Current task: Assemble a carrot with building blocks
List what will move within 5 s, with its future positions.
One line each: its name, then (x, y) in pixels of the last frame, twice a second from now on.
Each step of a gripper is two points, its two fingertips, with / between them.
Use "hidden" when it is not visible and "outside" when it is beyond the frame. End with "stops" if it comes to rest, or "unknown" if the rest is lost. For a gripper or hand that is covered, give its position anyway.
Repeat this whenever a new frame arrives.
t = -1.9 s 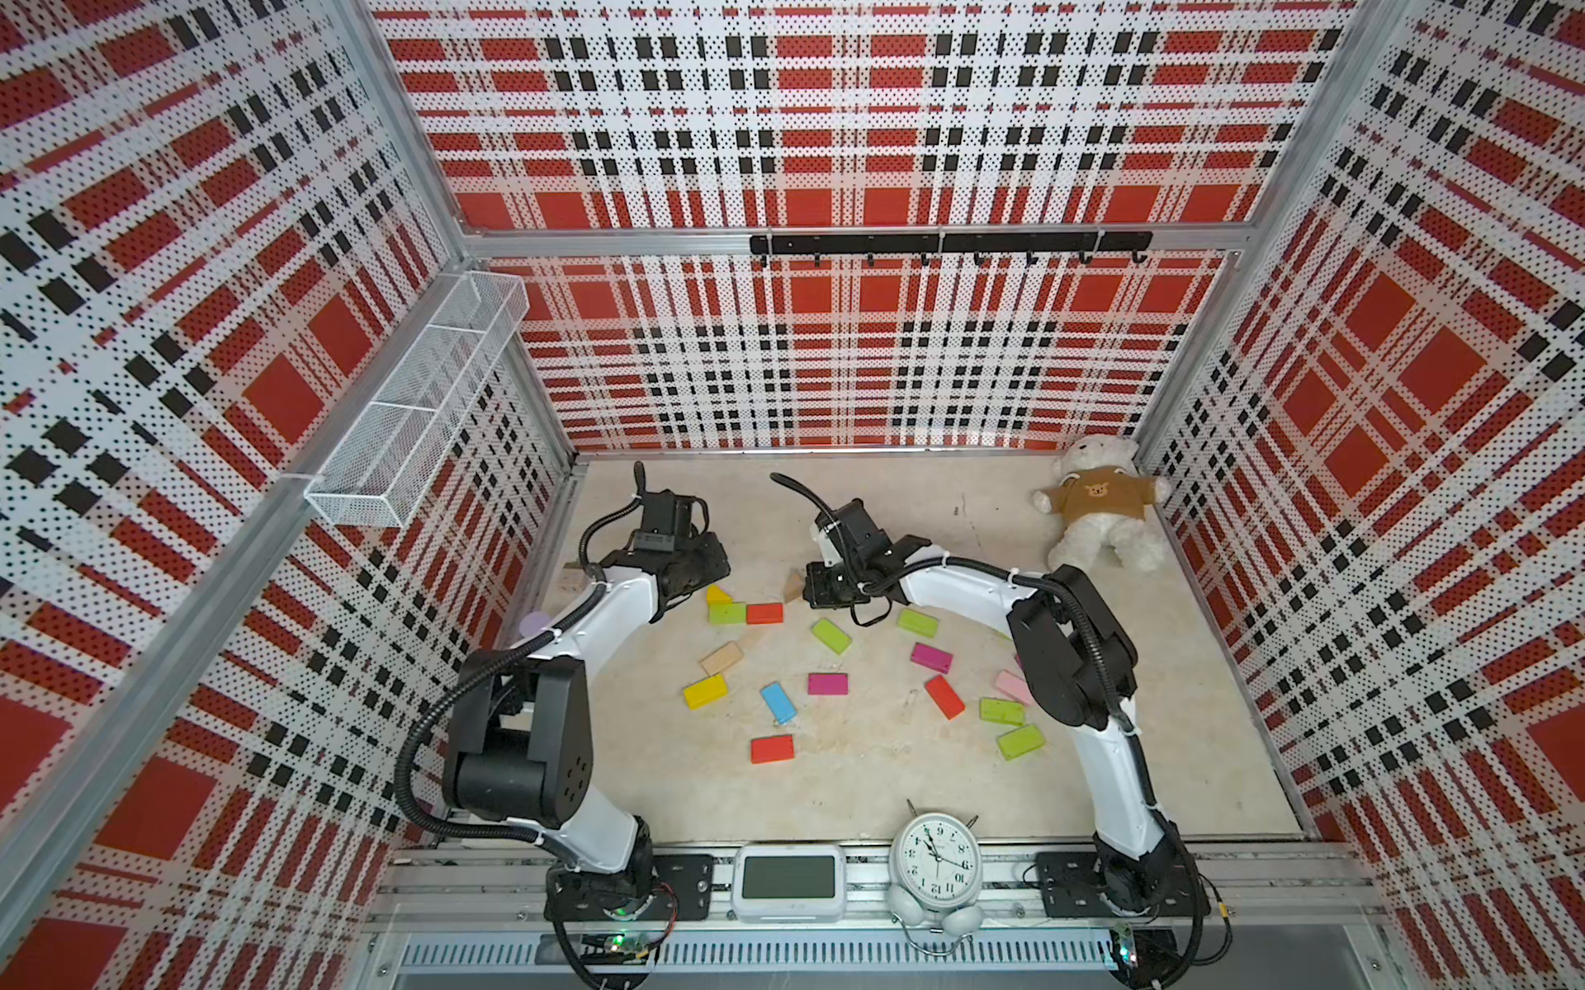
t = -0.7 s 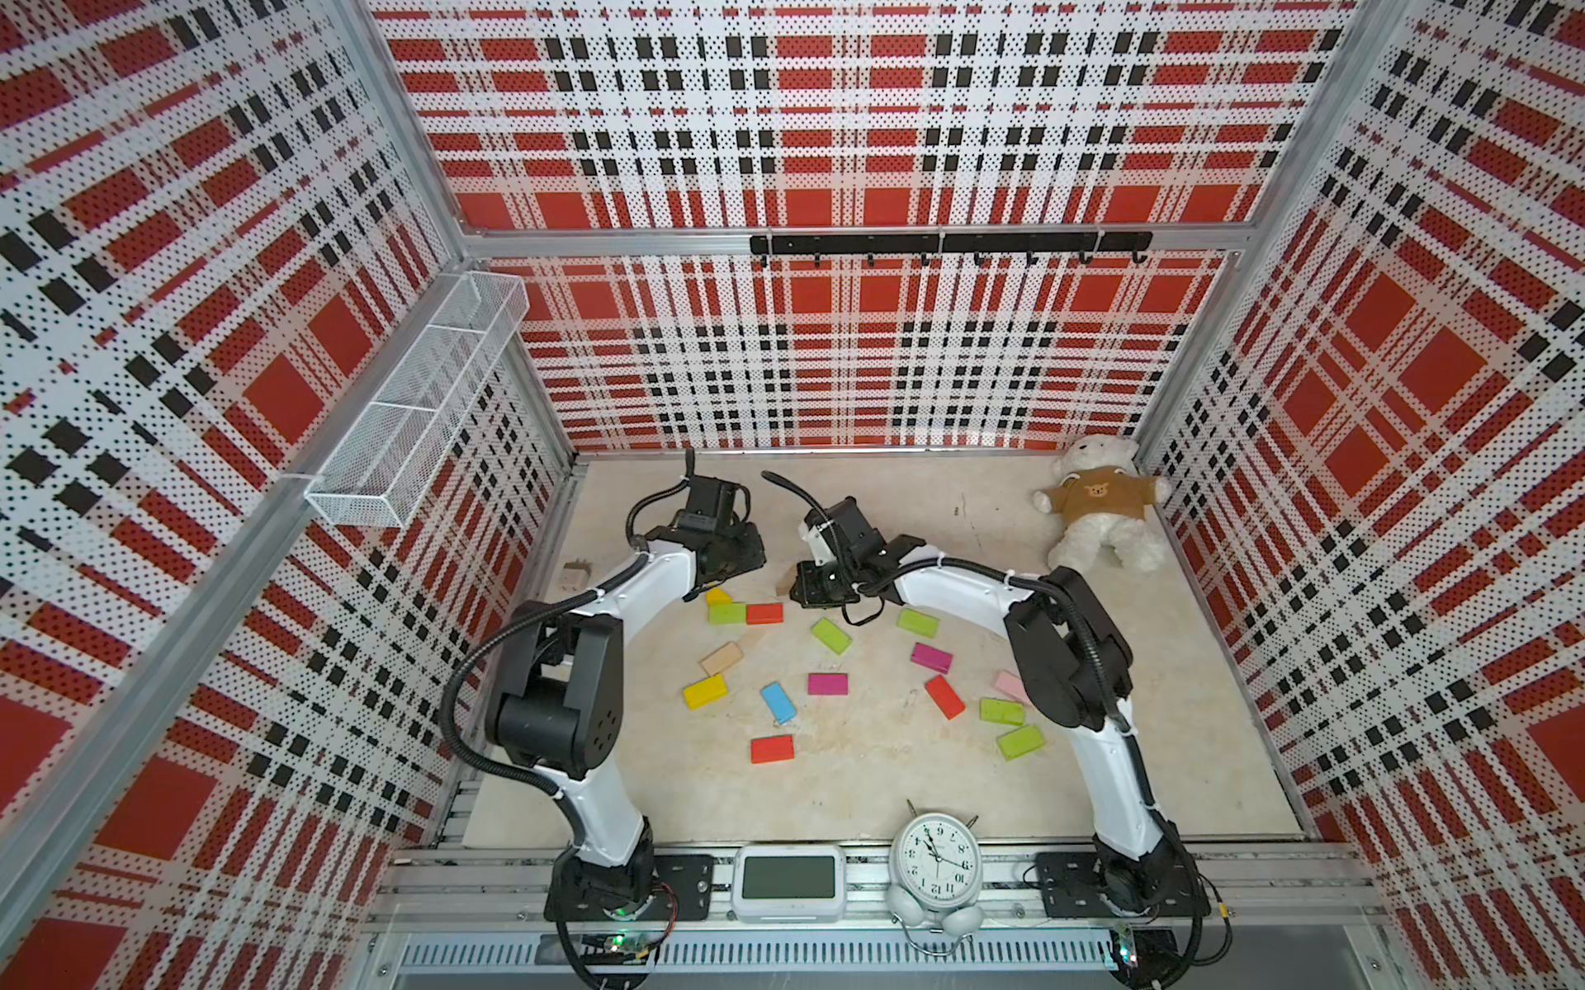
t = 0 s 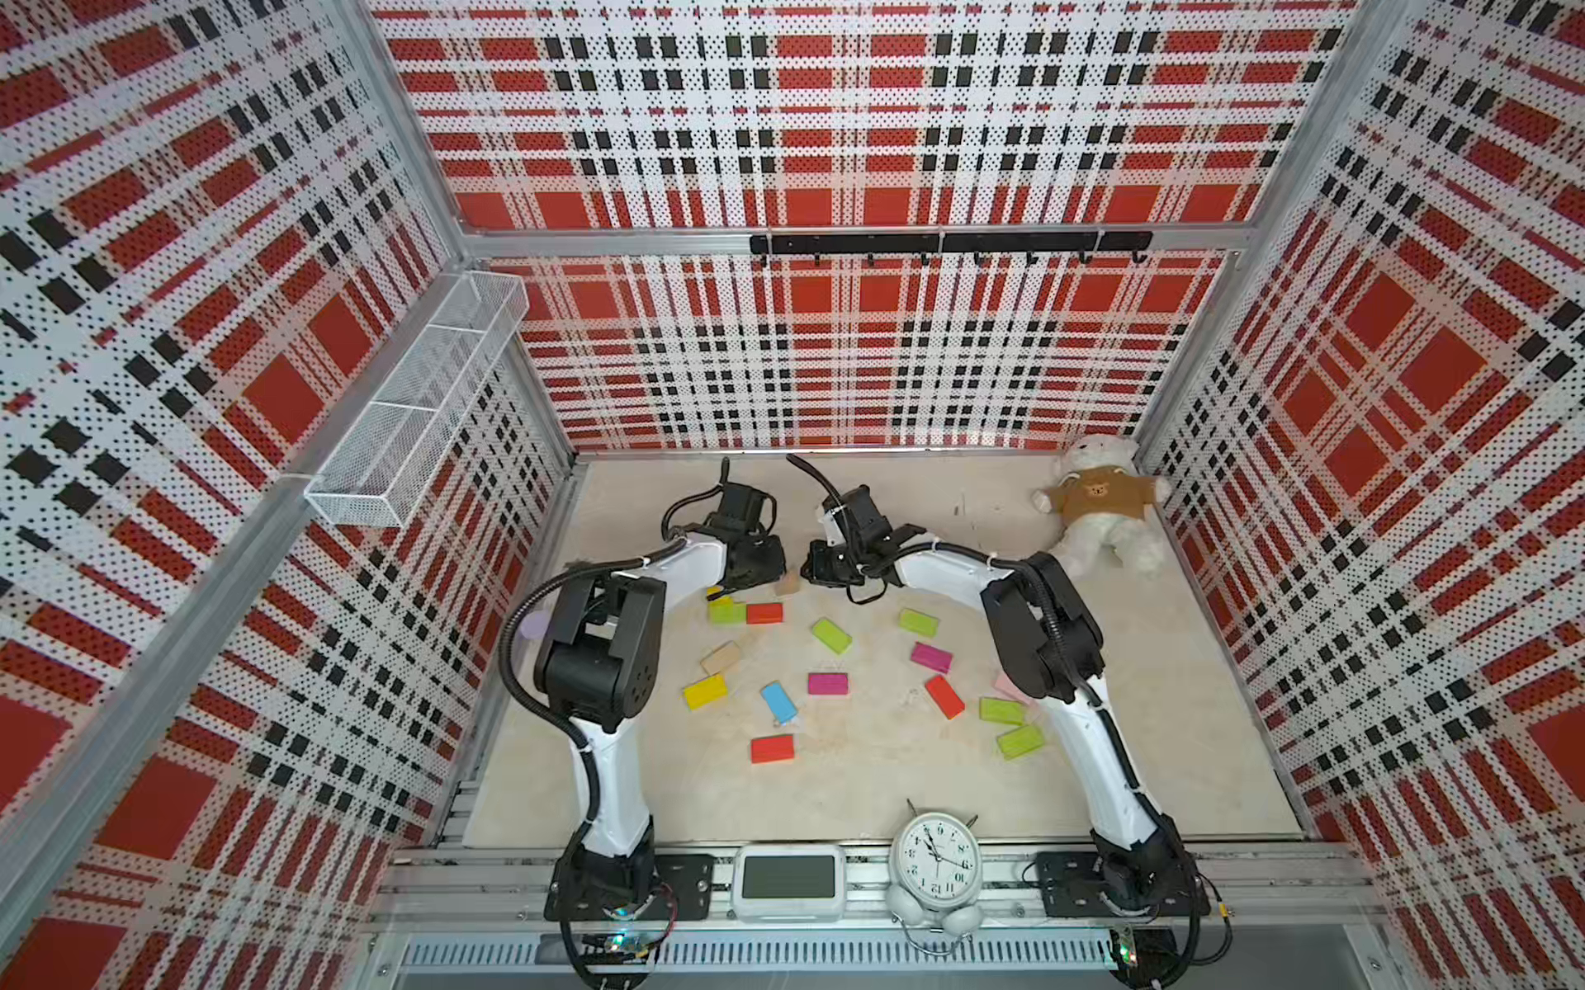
robot's left gripper: (768, 571)/(779, 568) (770, 574)/(781, 572) (771, 576)/(781, 573) (771, 582)/(780, 580) (770, 584)/(779, 582) (778, 586)/(787, 585) (750, 548)/(765, 543) (687, 584)/(708, 571) stops
robot's right gripper: (801, 572)/(807, 572) (794, 575)/(800, 576) (791, 578)/(797, 578) (791, 578)/(797, 579) (787, 583)/(794, 584) (789, 586)/(794, 587) (797, 571)/(807, 572) (773, 638)/(797, 637) (764, 635)/(791, 636) (756, 624)/(783, 626) (751, 609)/(779, 611)

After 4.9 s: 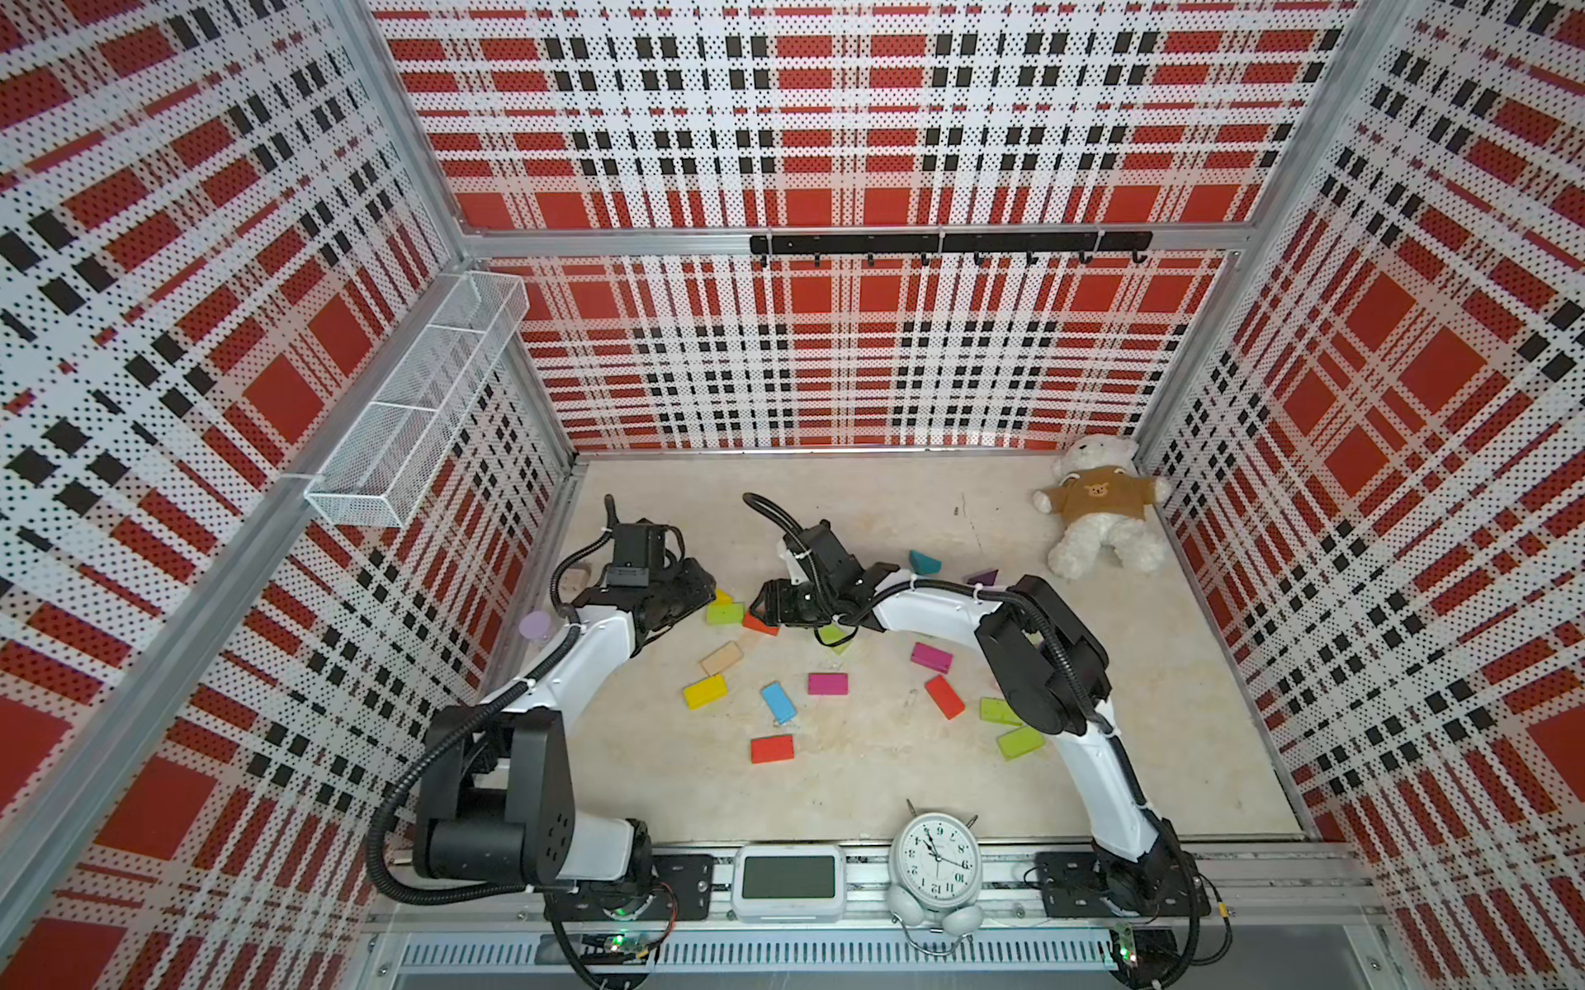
robot's right gripper: (751, 611)/(779, 612) (757, 615)/(784, 615) (743, 643)/(771, 641) (739, 636)/(767, 635) (742, 626)/(770, 626) (740, 629)/(768, 630) (732, 628)/(760, 628) (727, 626)/(754, 627) (745, 586)/(773, 588) (778, 590)/(805, 592) (777, 599)/(806, 601)

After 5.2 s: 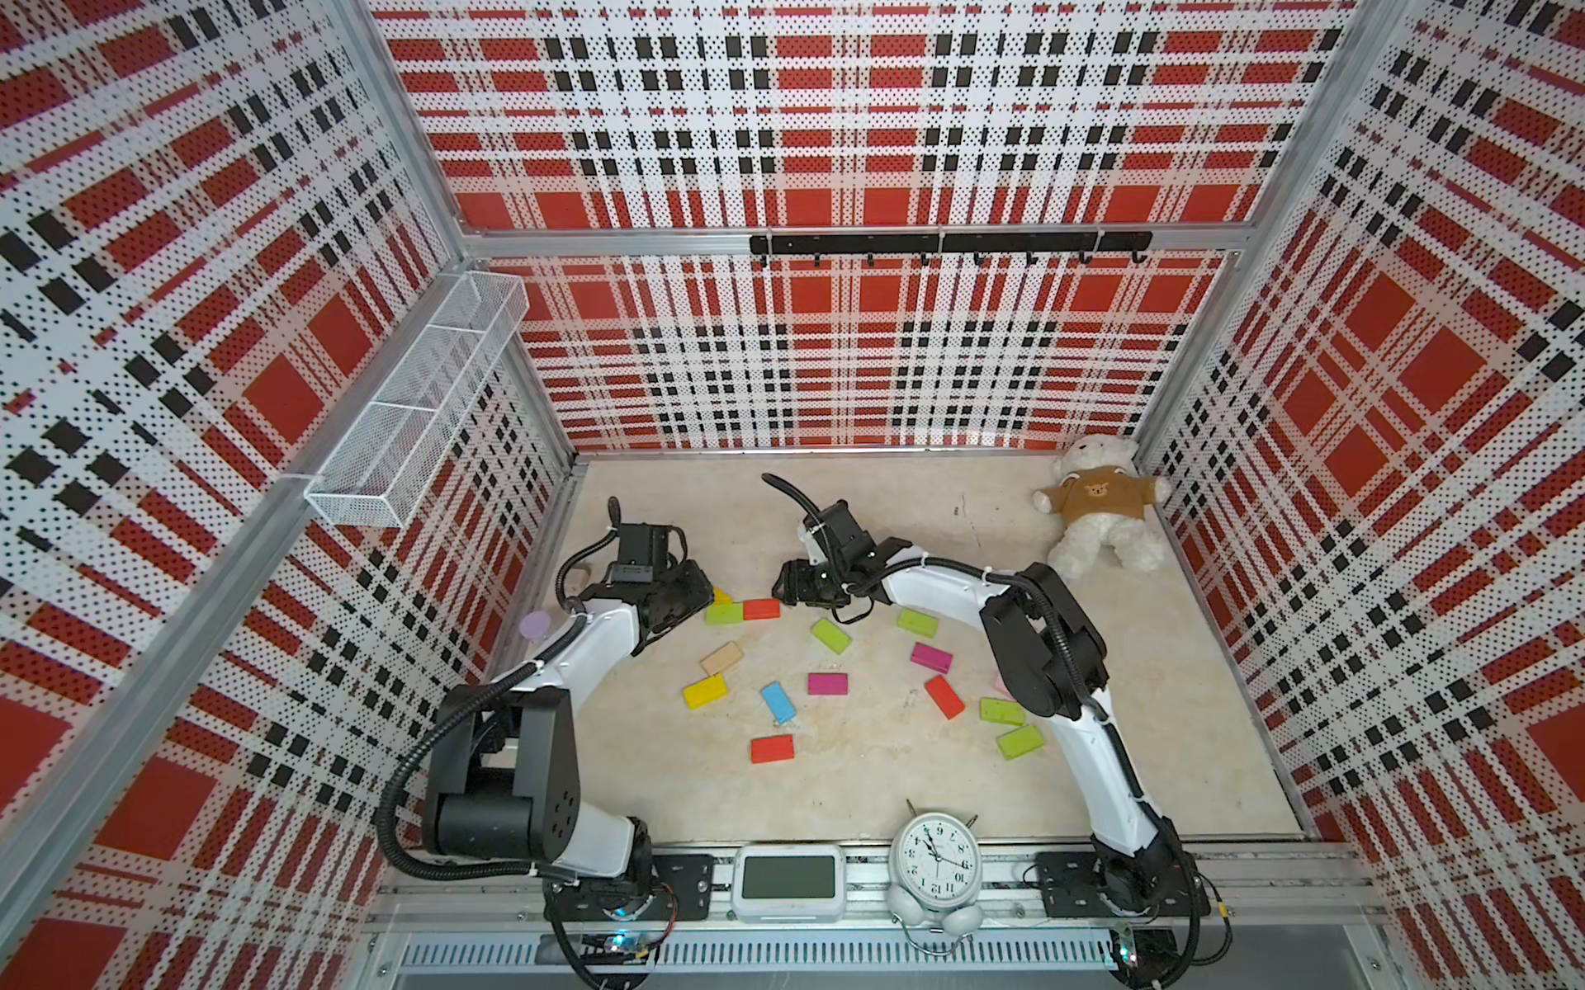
robot's left gripper: (695, 598)/(712, 586) (695, 595)/(713, 584) (695, 595)/(713, 584) (693, 599)/(716, 585) (697, 643)/(743, 623) (698, 672)/(746, 652) (705, 670)/(744, 651) (713, 652)/(748, 639) (702, 640)/(738, 632) stops
robot's right gripper: (772, 593)/(801, 596) (768, 588)/(797, 591) (764, 582)/(793, 584) (764, 586)/(792, 589) (784, 568)/(816, 569) (813, 582)/(843, 585) stops

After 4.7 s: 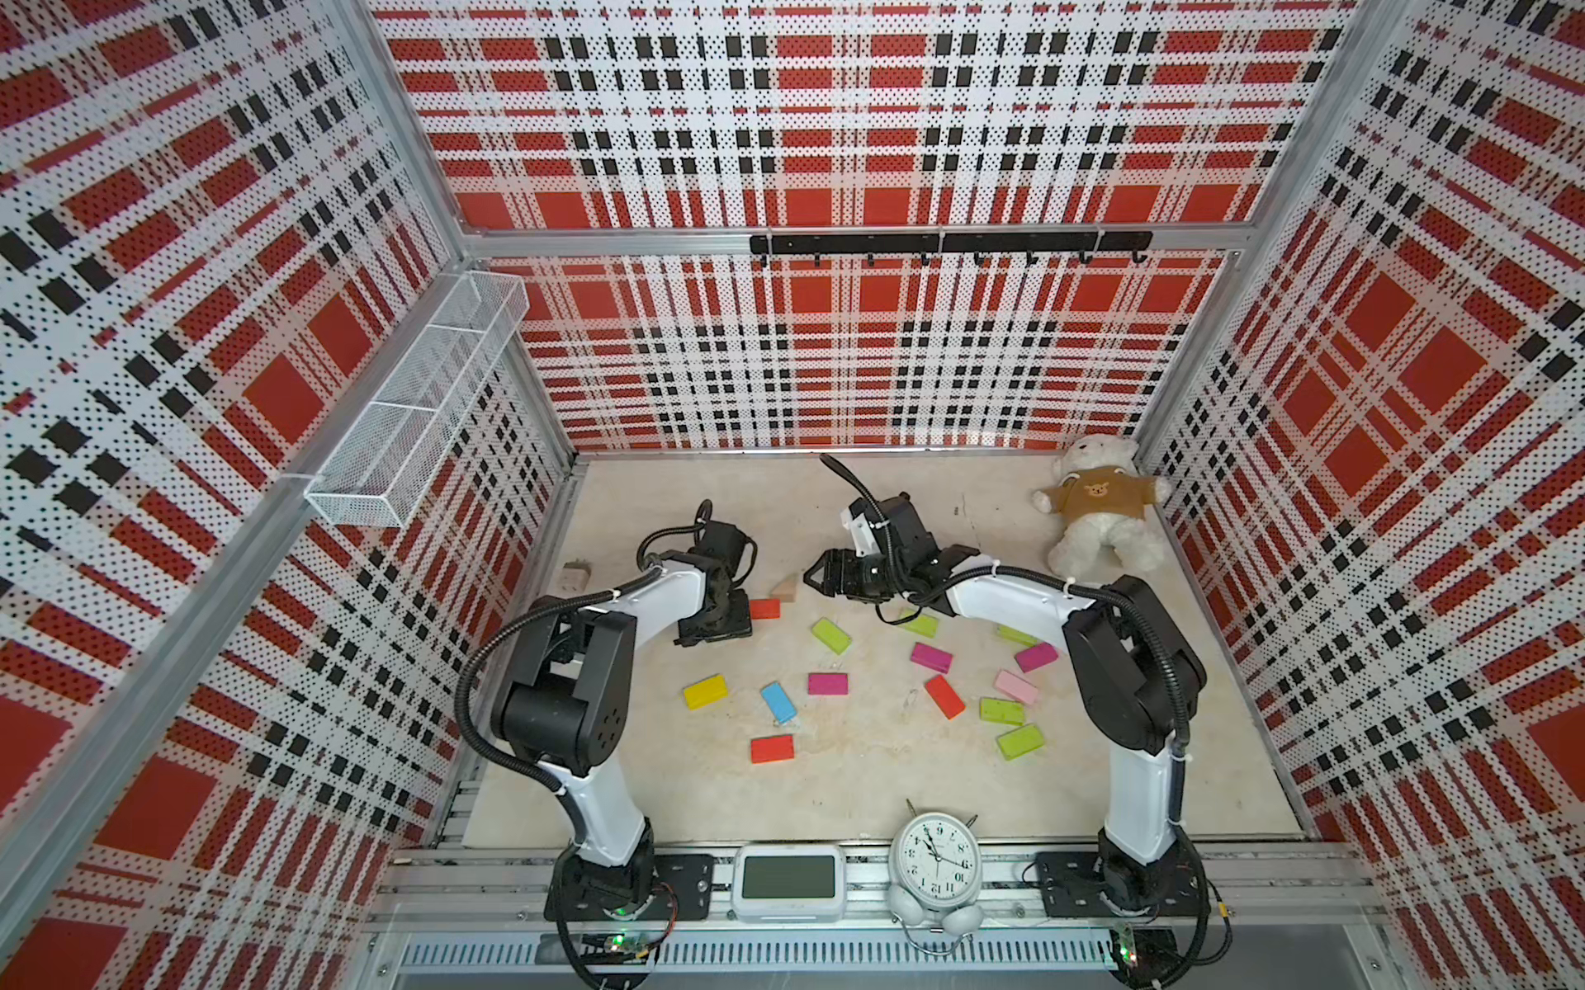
lime green rectangular block: (830, 634) (830, 634) (830, 634) (830, 634) (830, 634) hidden hidden hidden hidden hidden (759, 643)
robot's left gripper: (703, 637)/(740, 630) (706, 640)/(747, 633) (698, 645)/(748, 637) (681, 621)/(733, 606) (673, 637)/(724, 618) (673, 640)/(722, 621) (649, 637)/(698, 611) stops
robot's right gripper: (805, 578)/(834, 584) (805, 578)/(834, 584) (805, 577)/(834, 583) (811, 616)/(844, 612) (812, 627)/(843, 617) (816, 641)/(839, 631) (799, 640)/(813, 633) (757, 649)/(770, 639) (746, 653)/(769, 634) (760, 666)/(789, 641) (765, 661)/(795, 635)

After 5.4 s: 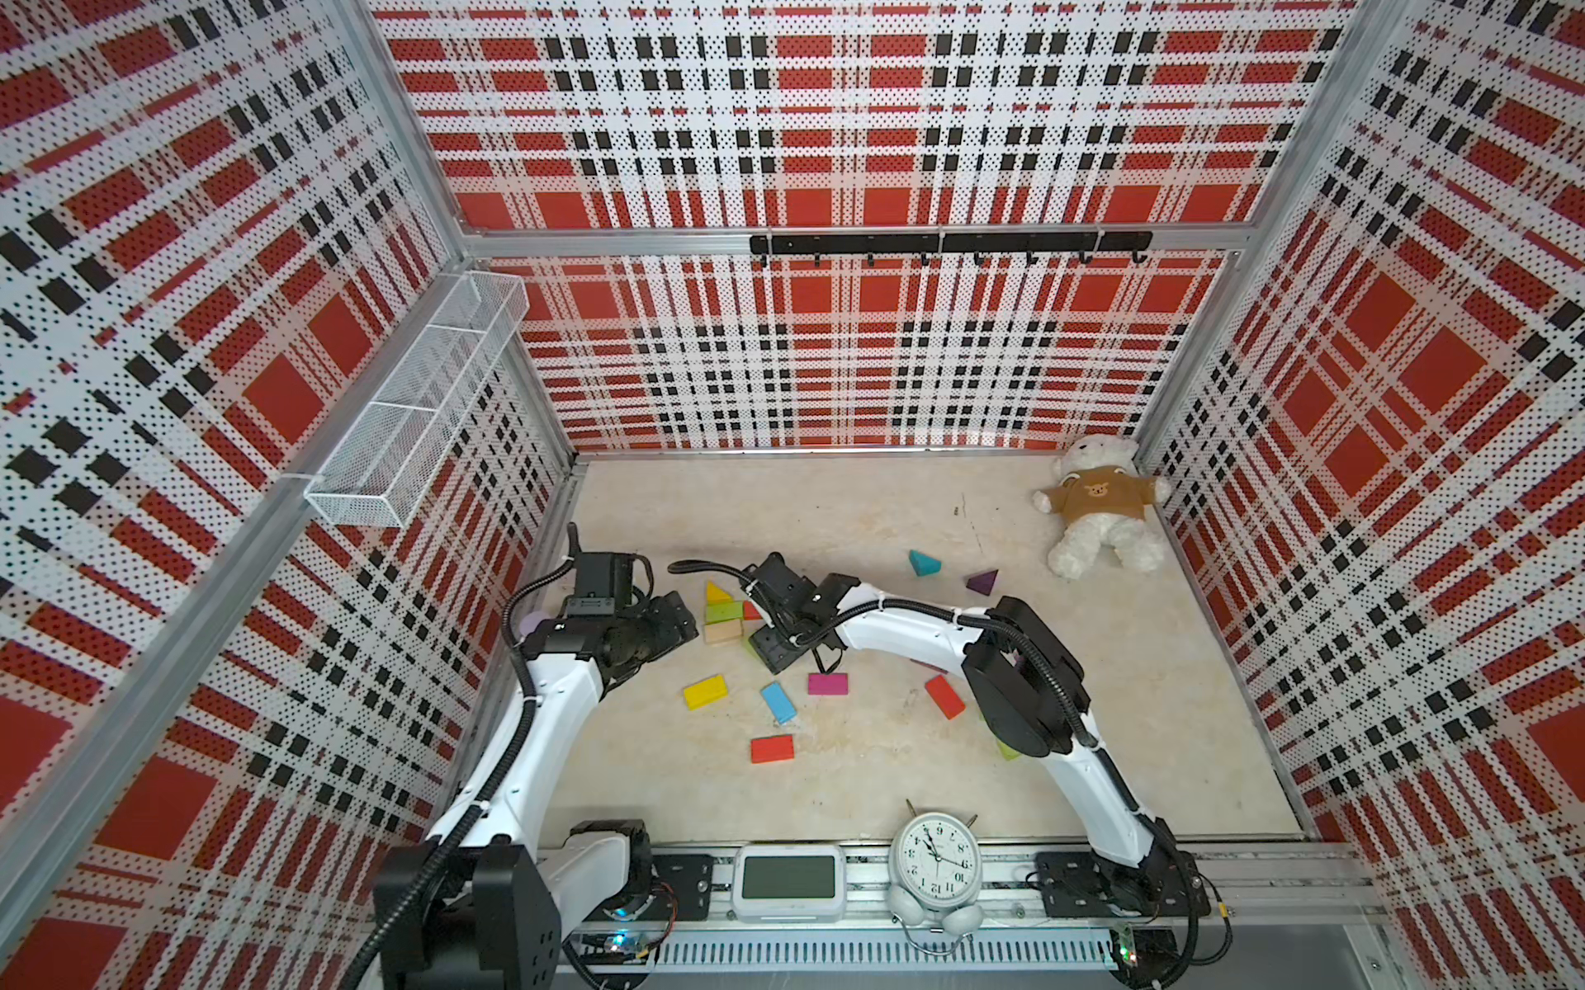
robot's left gripper: (646, 648)/(692, 620) (625, 646)/(670, 614) (627, 646)/(672, 614) (631, 648)/(676, 616) (631, 647)/(676, 616) (633, 647)/(678, 616) (636, 647)/(680, 616) (653, 644)/(688, 621) (674, 656)/(704, 638) (680, 697)/(733, 674) (678, 711)/(729, 688)
robot's right gripper: (763, 654)/(794, 629) (761, 663)/(792, 638) (769, 663)/(800, 638) (778, 653)/(802, 633) (778, 649)/(795, 635) (768, 644)/(785, 632) (763, 643)/(781, 630) (762, 639)/(780, 628) (763, 642)/(786, 628) (776, 626)/(806, 610) (790, 629)/(819, 616)

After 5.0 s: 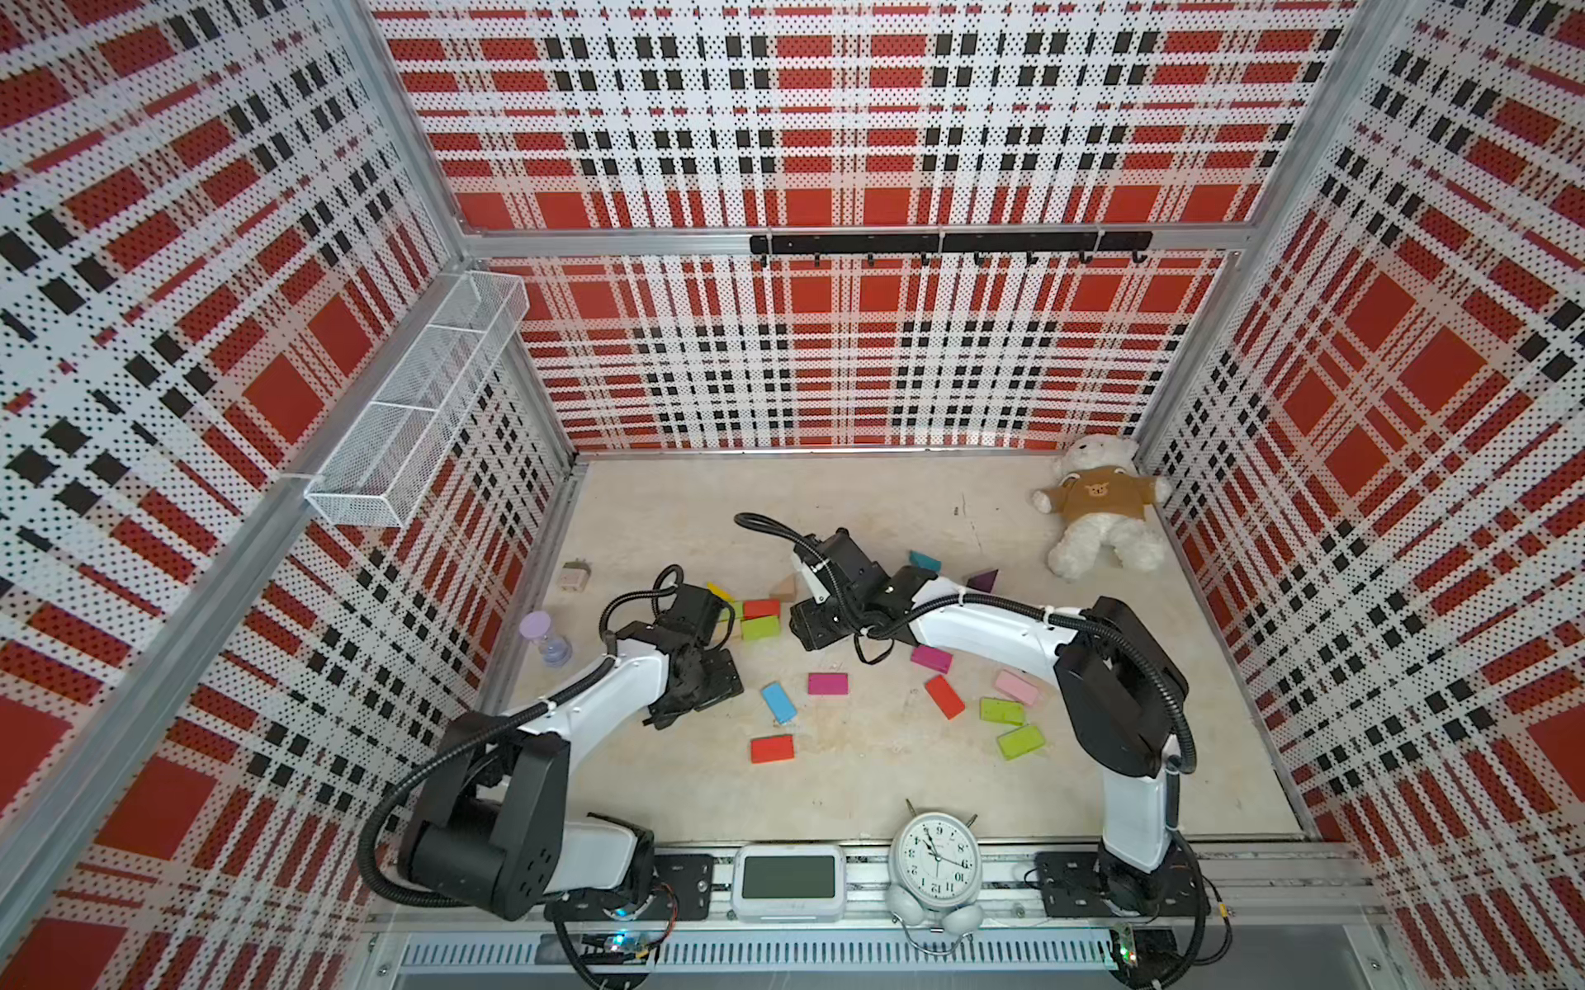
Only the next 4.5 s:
robot's left gripper: (678, 711)/(729, 688) (692, 700)/(730, 687) (706, 672)/(743, 665) (709, 666)/(748, 659) (706, 665)/(747, 658) (705, 665)/(752, 657) (698, 659)/(749, 645) (666, 645)/(713, 620) stops
robot's right gripper: (790, 629)/(819, 616) (789, 625)/(818, 613) (788, 622)/(817, 611) (785, 622)/(814, 611) (786, 621)/(815, 611) (785, 621)/(814, 611) (802, 658)/(840, 645) (806, 674)/(848, 659) (804, 681)/(846, 666) (810, 683)/(844, 671)

